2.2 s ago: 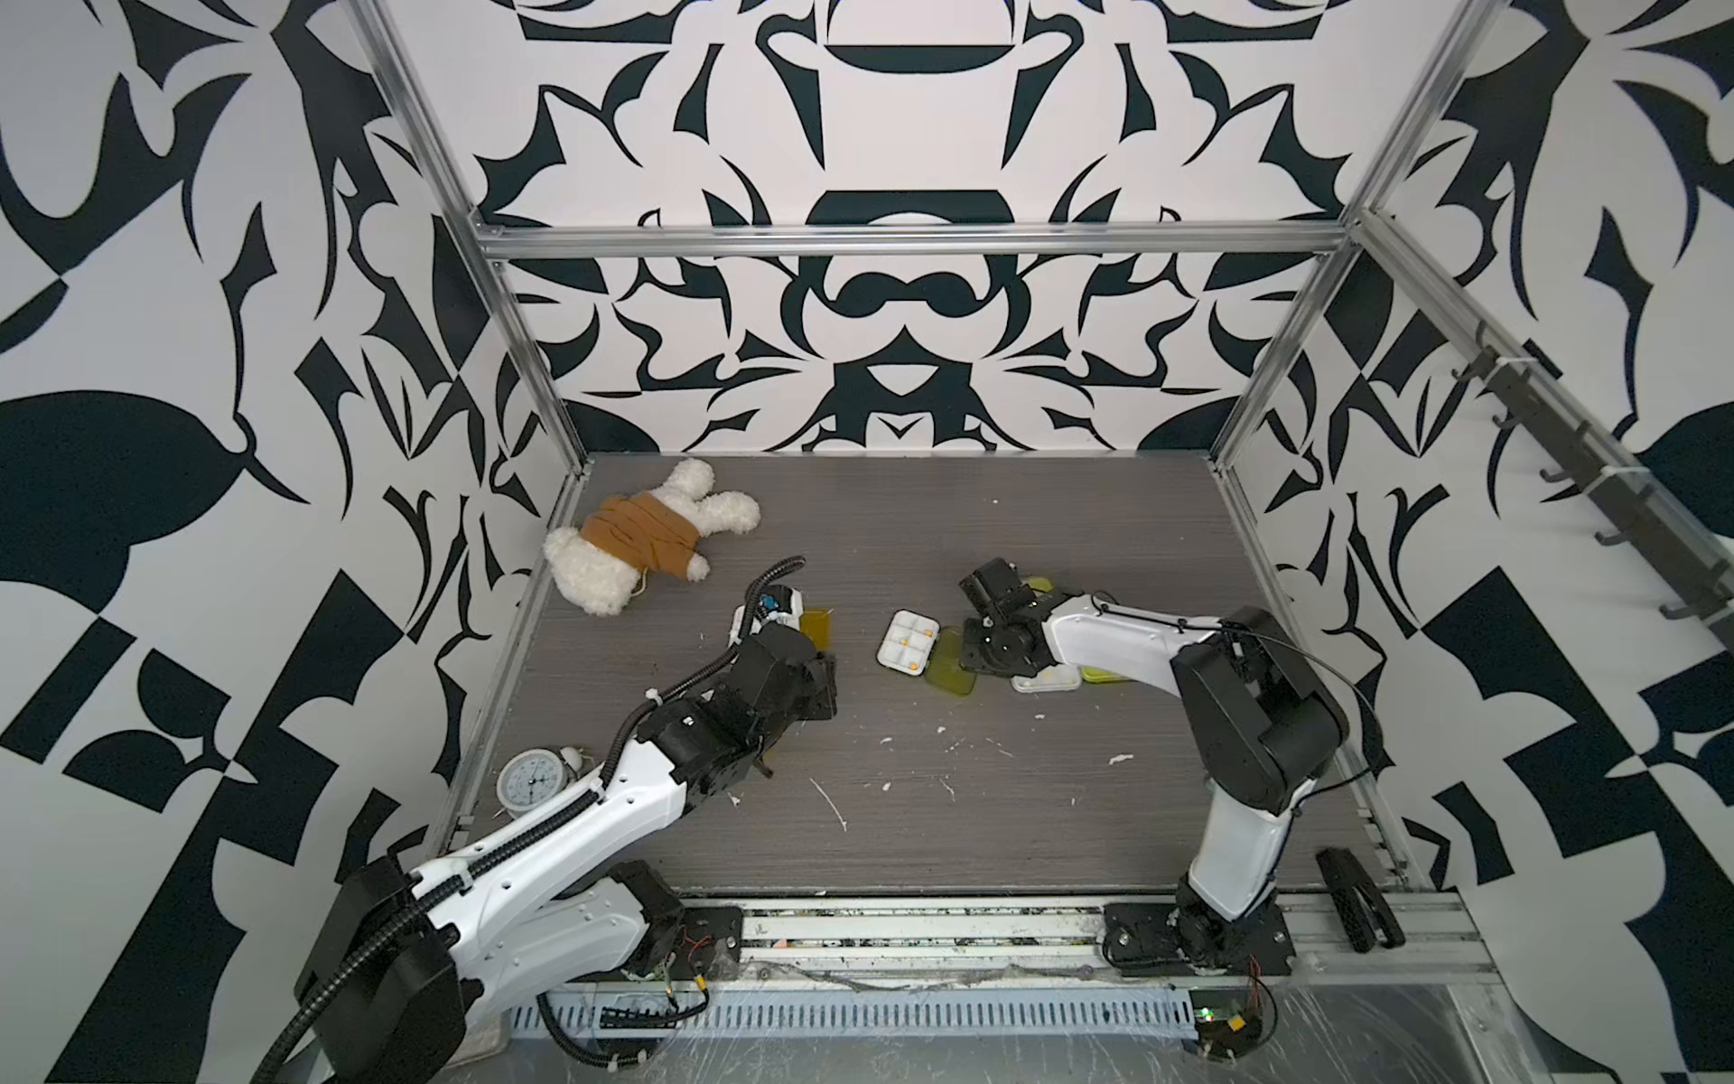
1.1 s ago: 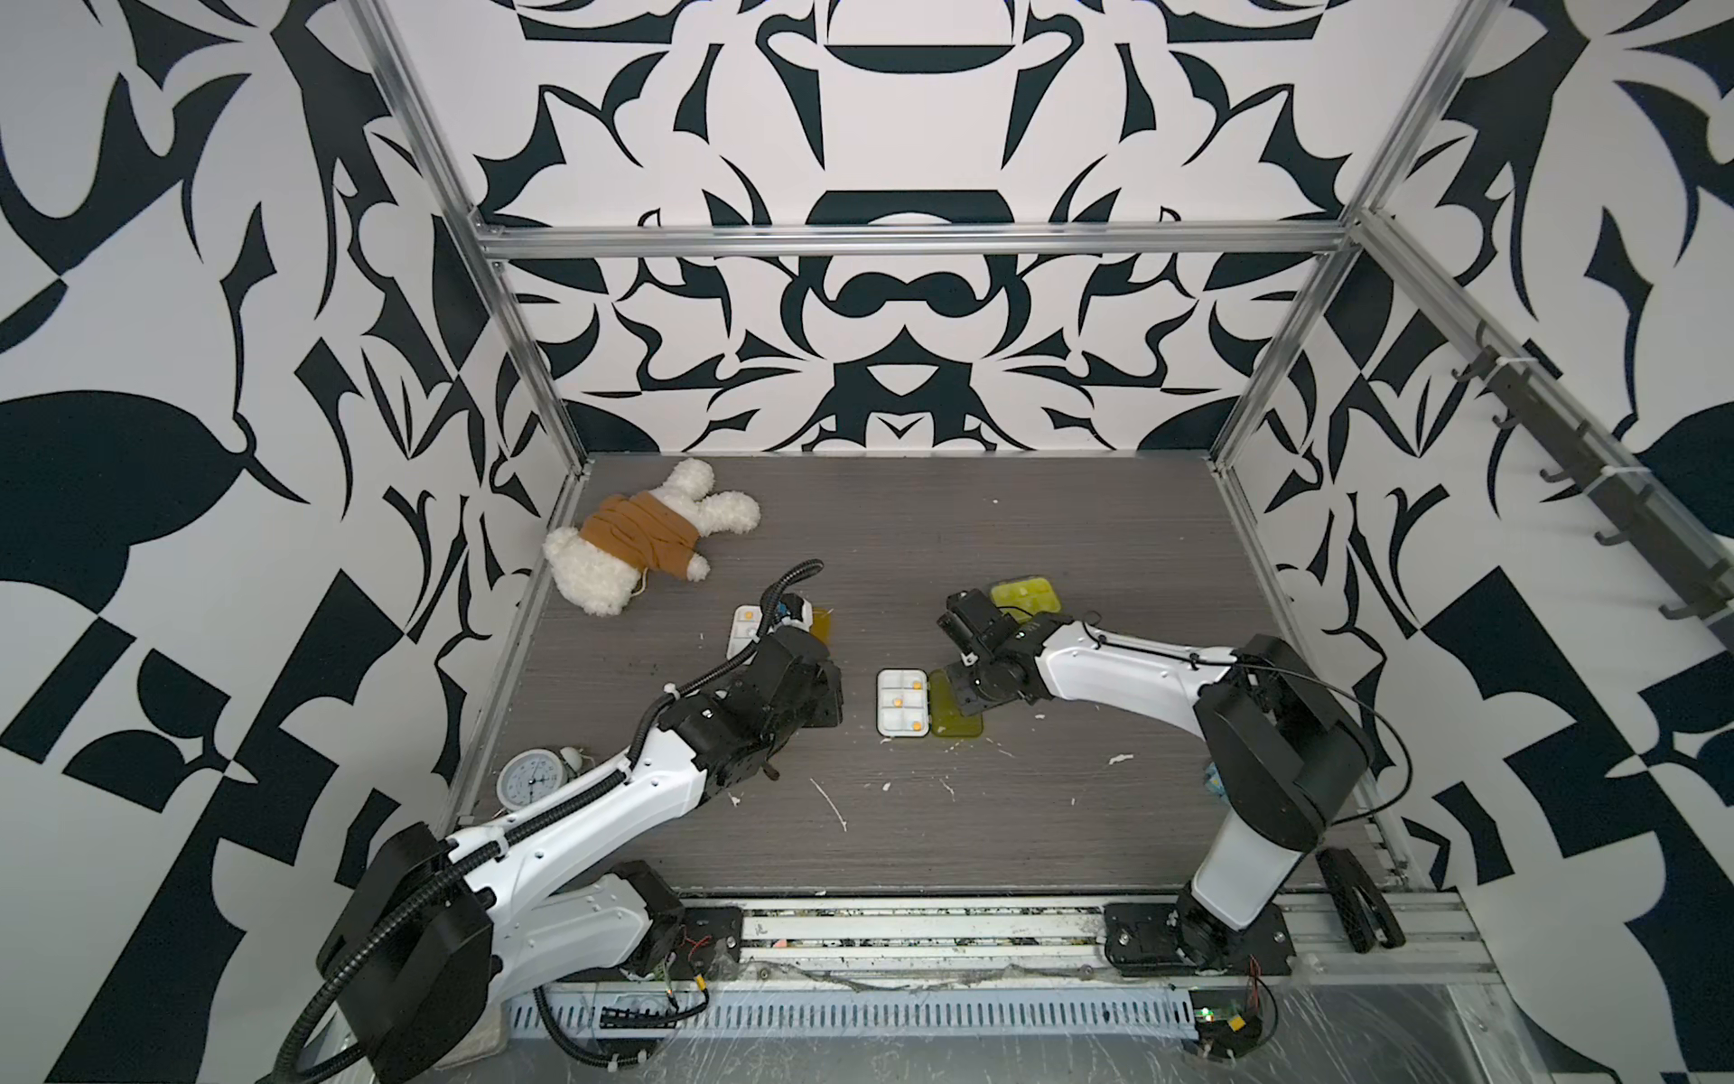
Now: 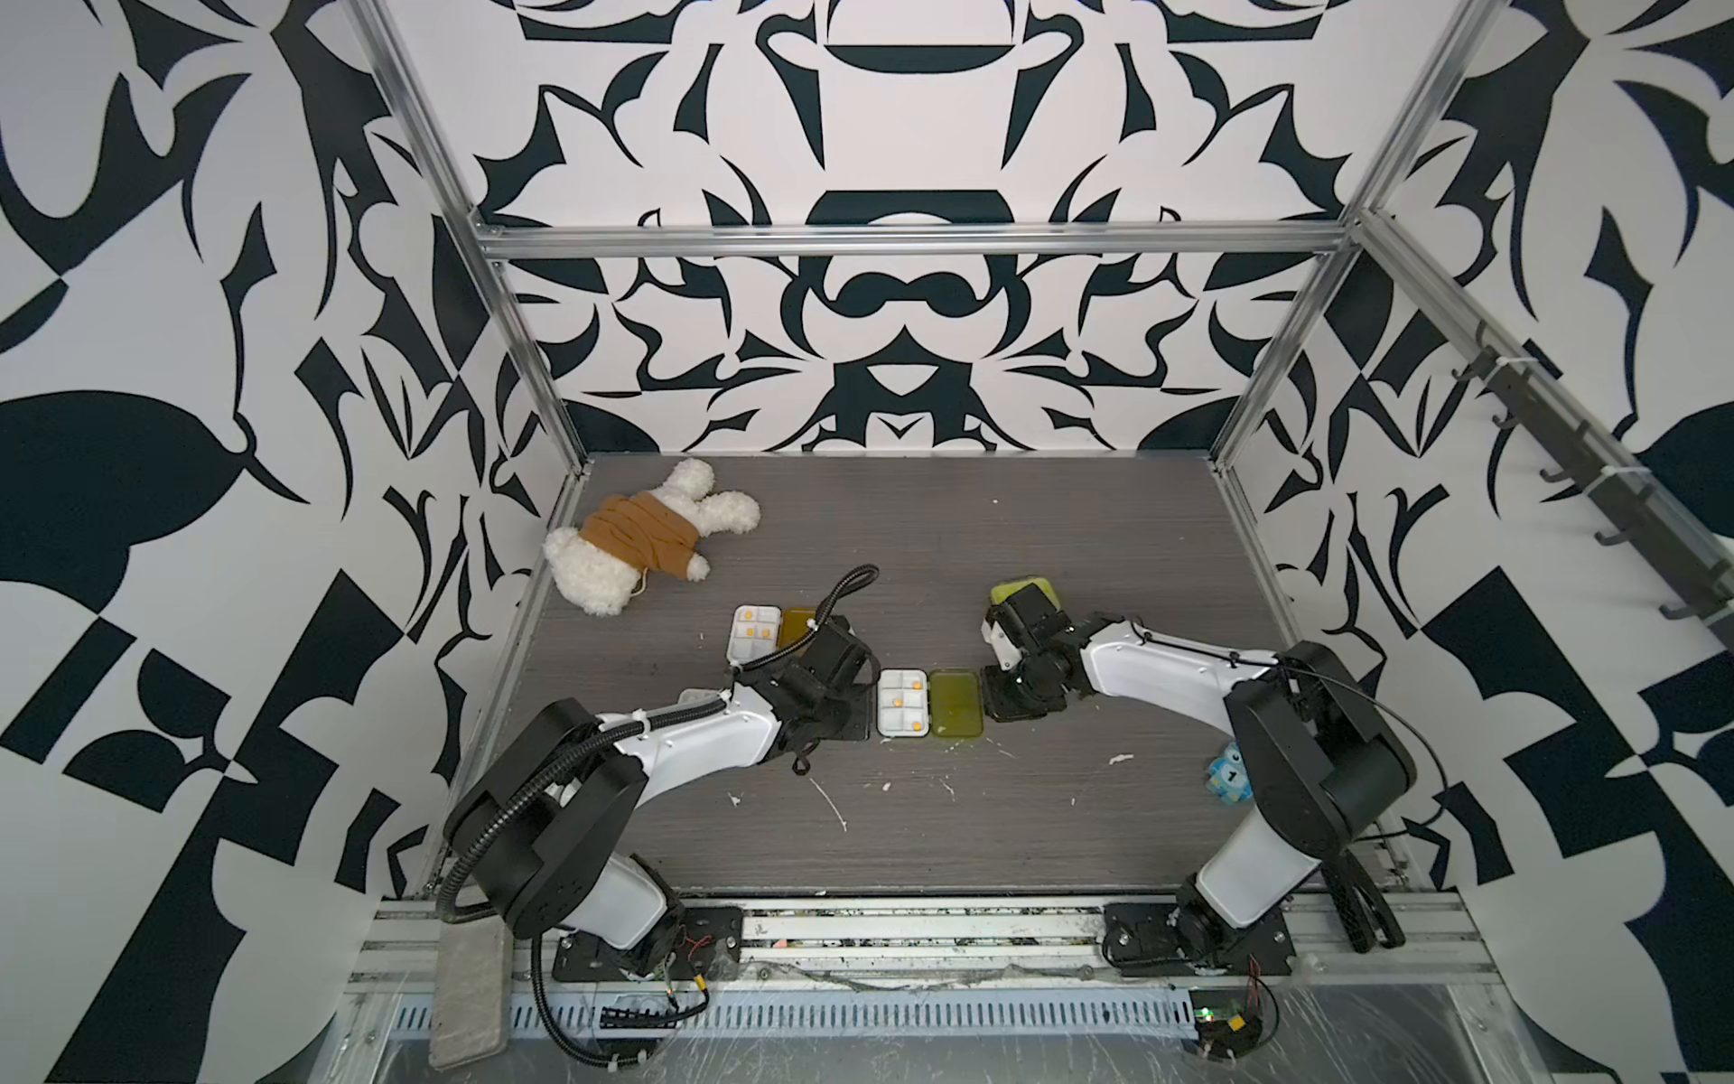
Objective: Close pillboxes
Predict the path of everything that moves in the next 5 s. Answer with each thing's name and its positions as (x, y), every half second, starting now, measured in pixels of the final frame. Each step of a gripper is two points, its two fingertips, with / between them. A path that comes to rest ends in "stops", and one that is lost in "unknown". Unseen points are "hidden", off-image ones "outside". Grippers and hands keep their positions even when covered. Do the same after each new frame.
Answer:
robot's left gripper: (854, 710)/(855, 710) (864, 709)/(865, 709) (873, 714)/(874, 714) (872, 713)/(873, 713) (872, 713)/(873, 713) (876, 716)/(877, 716) (877, 715)/(878, 715) (867, 708)/(868, 708) (833, 689)/(834, 689) (811, 690)/(812, 690) (811, 693)/(812, 693)
robot's right gripper: (987, 711)/(999, 710) (982, 707)/(993, 706) (981, 705)/(992, 705) (979, 701)/(990, 701) (976, 695)/(986, 695) (956, 684)/(964, 685) (935, 689)/(944, 690) (920, 682)/(931, 681) (894, 684)/(911, 678) stops

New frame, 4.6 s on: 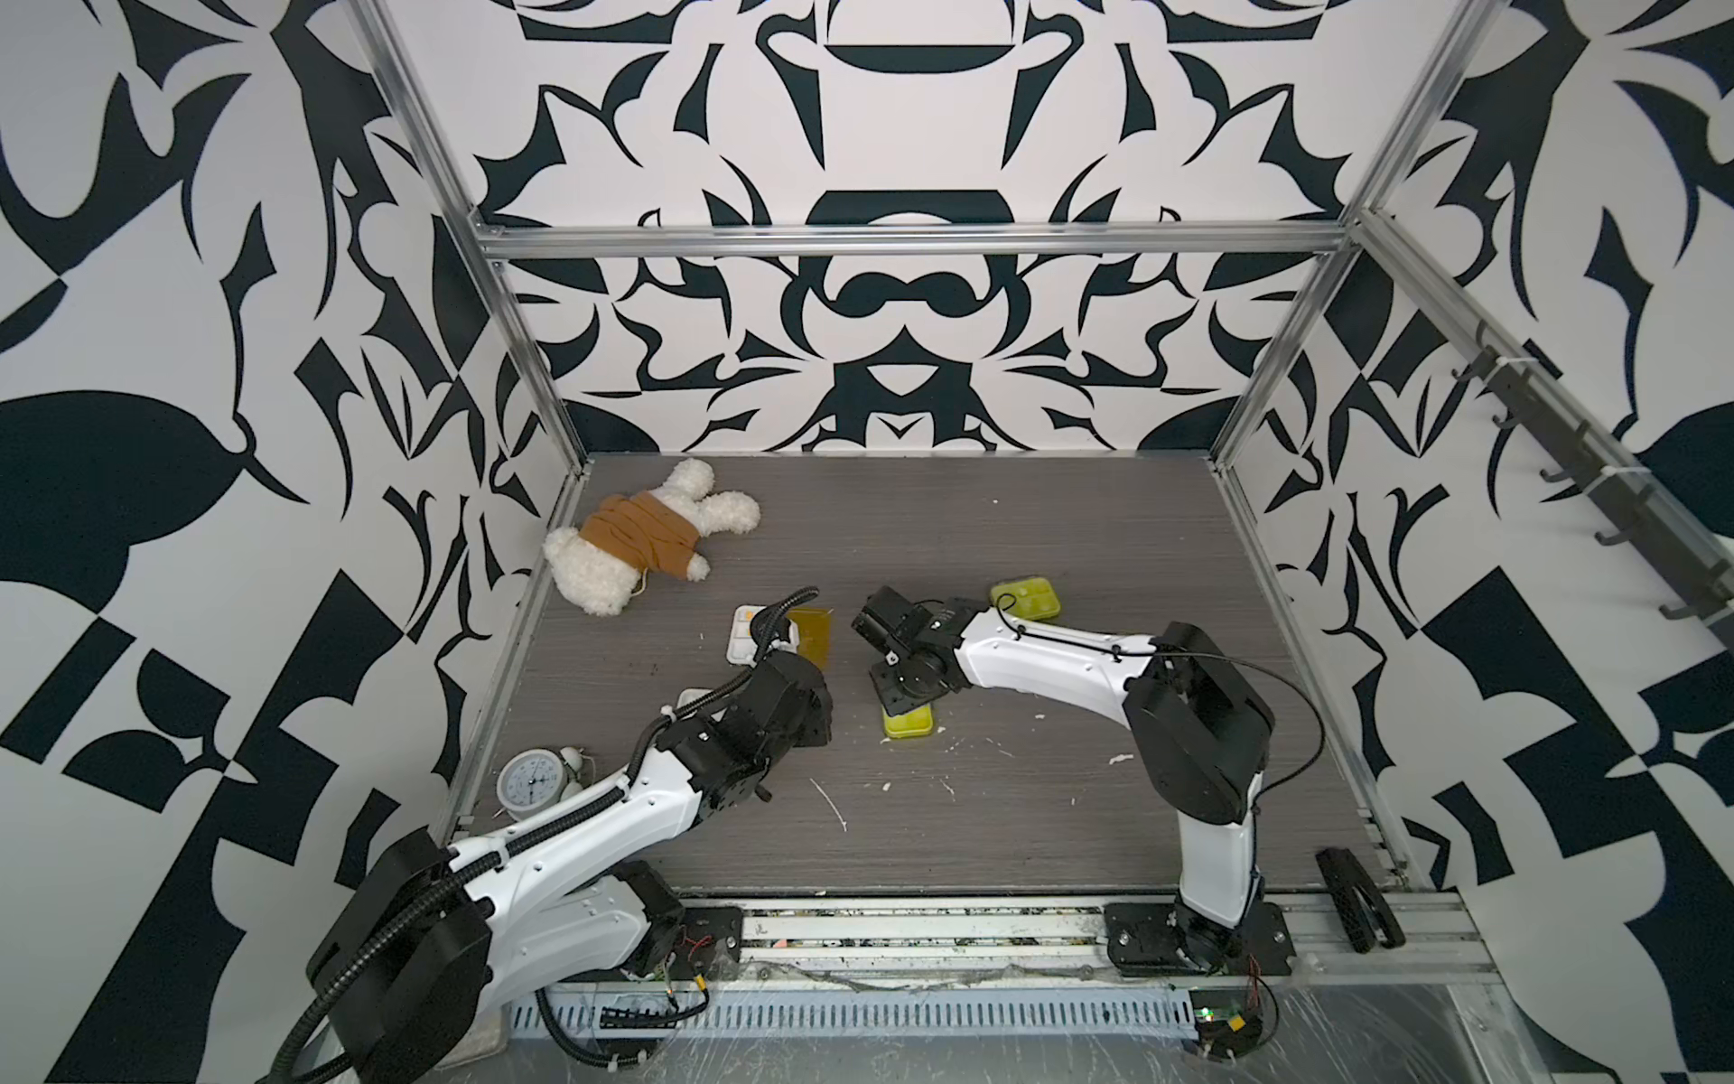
lime-green pillbox: (1024, 599) (1024, 599) (1024, 599) (1024, 599) (1027, 599) (1043, 602) (1078, 602) hidden (1084, 599) stops
robot's left gripper: (811, 692)/(812, 692) (811, 693)/(812, 693) (814, 694)/(815, 694) (814, 691)/(815, 691) (824, 682)/(825, 682) (826, 681)/(827, 681) (829, 686)/(830, 686) (825, 678)/(826, 678) (774, 653)/(787, 651) stops
robot's right gripper: (897, 693)/(912, 687) (896, 694)/(909, 688) (898, 693)/(910, 688) (960, 597)/(980, 592) (964, 587)/(976, 584) (994, 603)/(1004, 602) (1030, 604)/(1041, 604) (1008, 597)/(1021, 596) (872, 716)/(882, 712) (880, 732)/(888, 728) (942, 691)/(949, 688)

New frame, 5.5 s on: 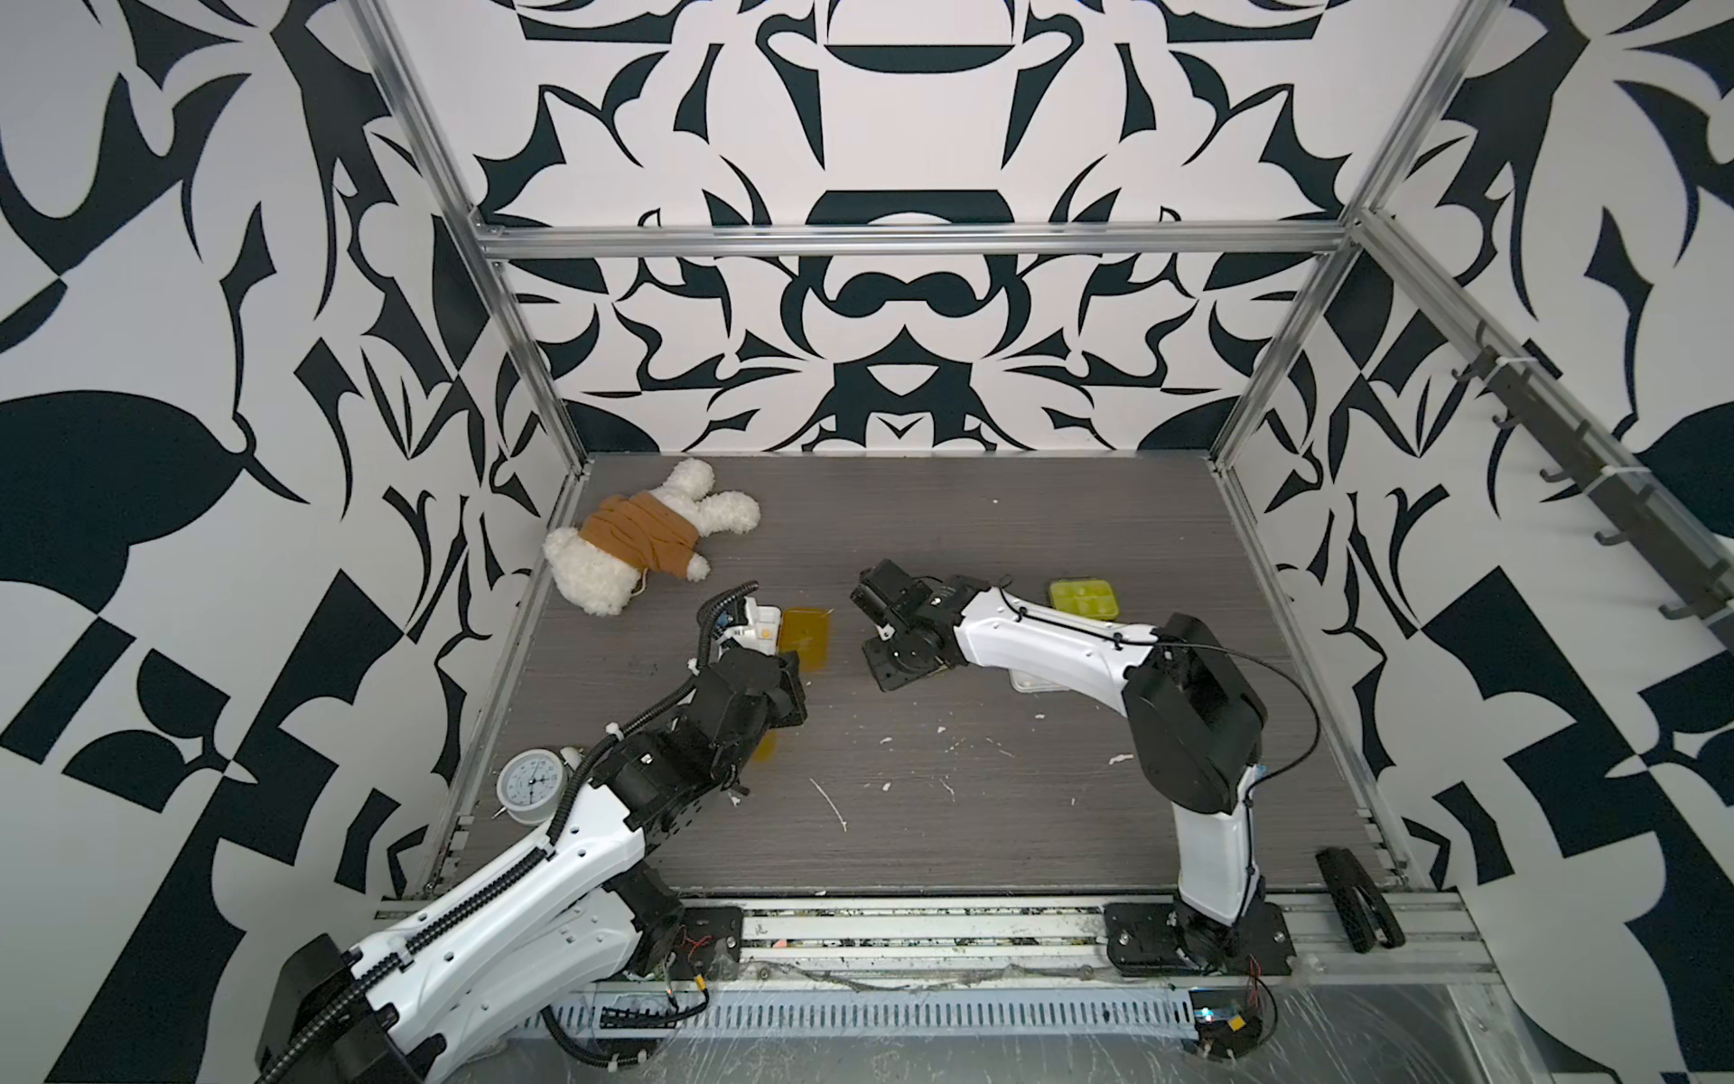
white pillbox with lime-green lid: hidden (940, 648) (984, 631) (1021, 625) (1030, 623) (1030, 623) (1030, 623) (1030, 623) (1030, 623) hidden hidden
robot's left gripper: (774, 659)/(797, 656) (778, 656)/(801, 653) (783, 657)/(805, 654) (787, 657)/(810, 655) (789, 656)/(812, 654) (772, 636)/(799, 632) (748, 632)/(779, 626) (751, 633)/(784, 627) (697, 629)/(731, 610) (687, 628)/(713, 604) (690, 627)/(717, 603)
robot's right gripper: (890, 666)/(903, 661) (893, 660)/(904, 656) (934, 633)/(944, 630) (976, 624)/(986, 623) (978, 616)/(988, 614) (1047, 556)/(1056, 557) (1066, 577)/(1074, 578) (1071, 584)/(1079, 585) (1022, 581)/(1037, 581) (940, 637)/(956, 635) (963, 638)/(980, 636)

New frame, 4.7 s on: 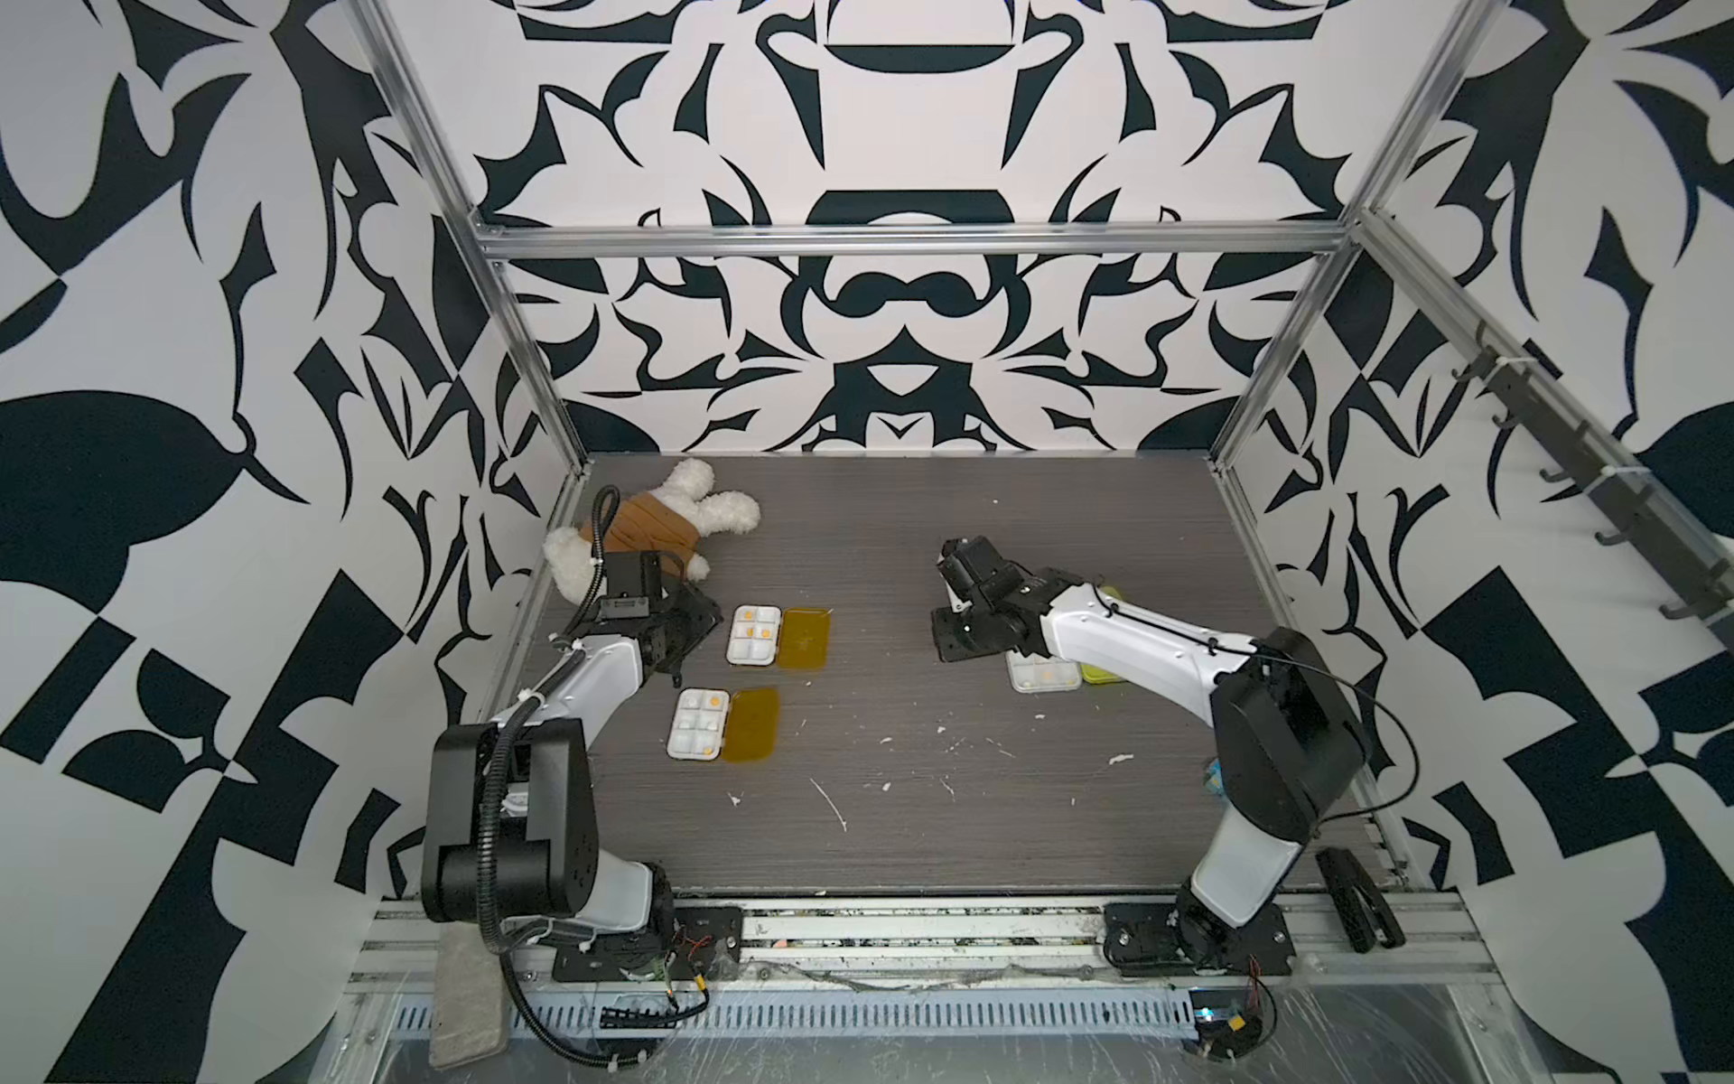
white pillbox with orange lid: (780, 637) (780, 637) (780, 637) (783, 637) (793, 637) (814, 637) (828, 637) (853, 639) (883, 643) (905, 644) (916, 642)
robot's left gripper: (691, 630)/(716, 606) (695, 638)/(722, 614) (707, 638)/(735, 615) (733, 631)/(761, 610) (743, 634)/(772, 614) (764, 637)/(796, 621) (783, 634)/(814, 621) (798, 628)/(829, 616) (839, 640)/(872, 632) (854, 652)/(887, 644) (863, 657)/(895, 649)
robot's right gripper: (943, 638)/(959, 636) (984, 665)/(1001, 662) (988, 675)/(1005, 673) (985, 673)/(1003, 671) (985, 673)/(1003, 671) (979, 664)/(996, 661) (979, 663)/(996, 661) (980, 660)/(997, 658) (969, 645)/(983, 644) (961, 645)/(973, 645) (954, 639)/(967, 640)

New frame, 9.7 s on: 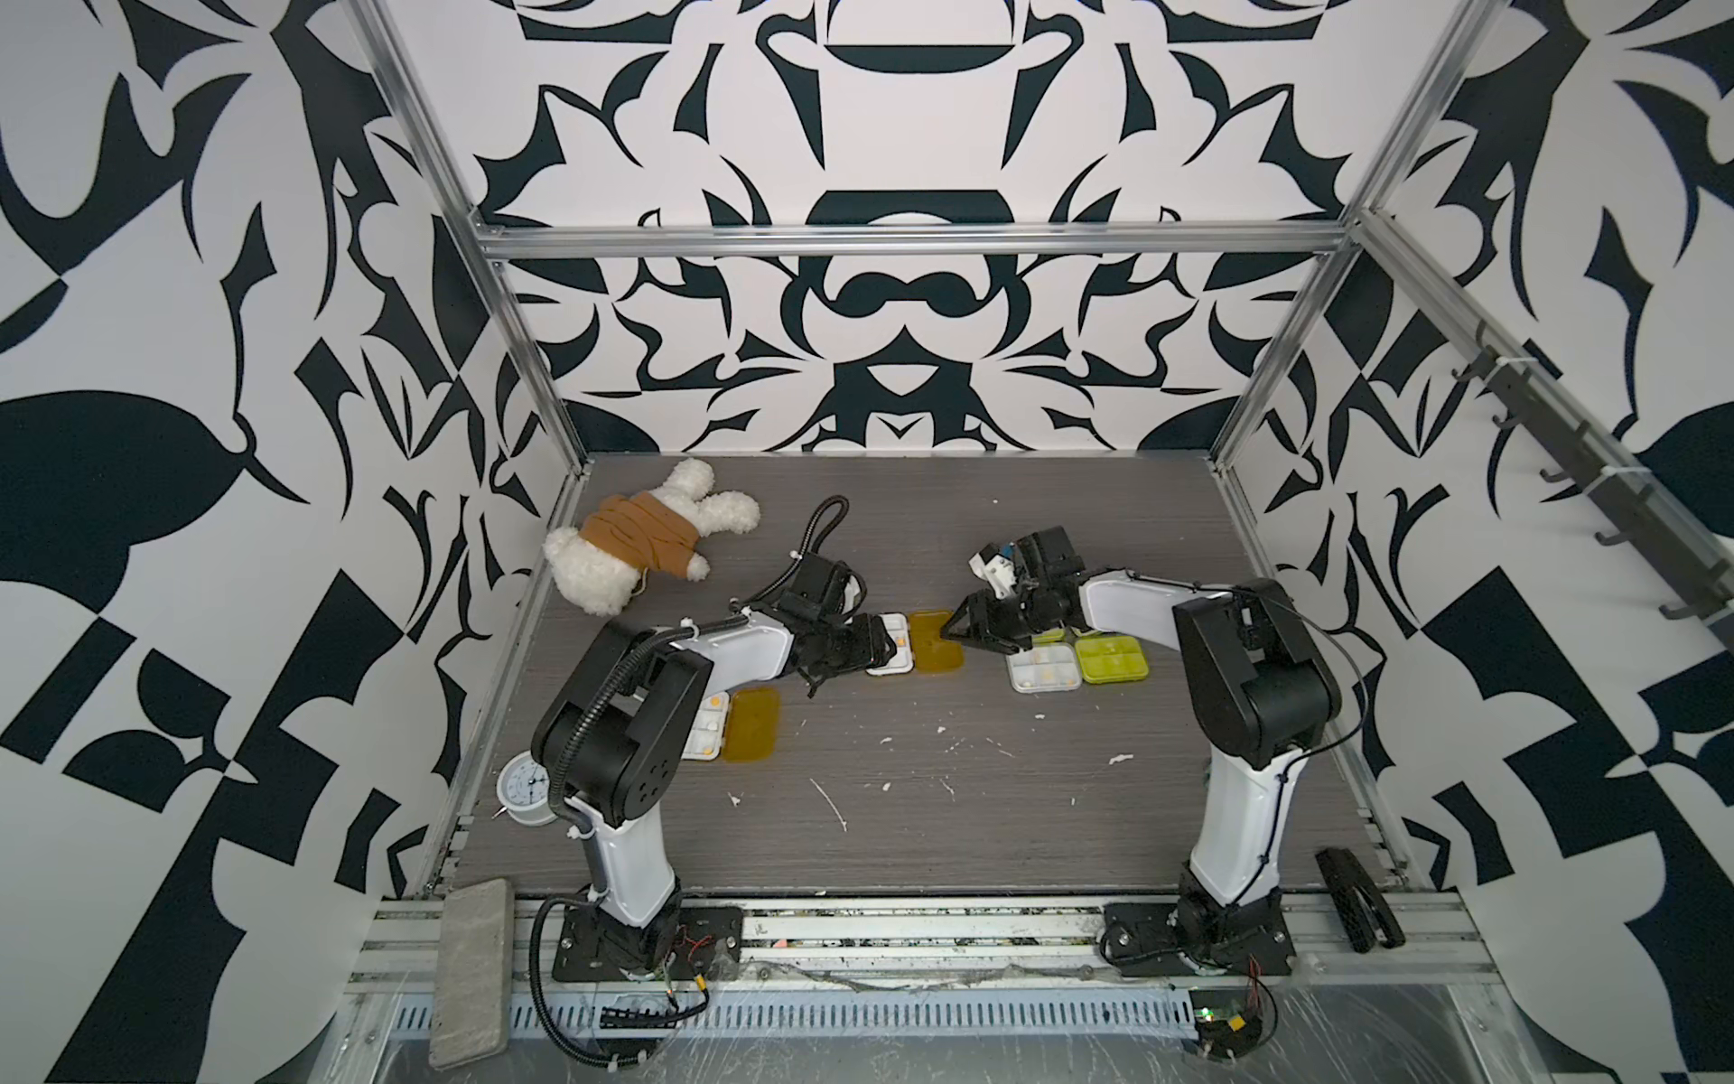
robot's left gripper: (864, 657)/(896, 650) (864, 658)/(896, 650) (864, 658)/(896, 651) (864, 658)/(896, 651) (864, 655)/(896, 648) (848, 650)/(882, 643) (805, 639)/(844, 628) (798, 649)/(837, 638) (790, 649)/(829, 638) stops
robot's right gripper: (941, 635)/(961, 642) (936, 637)/(955, 645) (933, 634)/(952, 643) (922, 634)/(940, 642) (916, 631)/(935, 638) (903, 624)/(923, 630) (882, 621)/(902, 626) (882, 622)/(906, 622) (882, 645)/(909, 634) (875, 644)/(901, 633) (866, 644)/(893, 633)

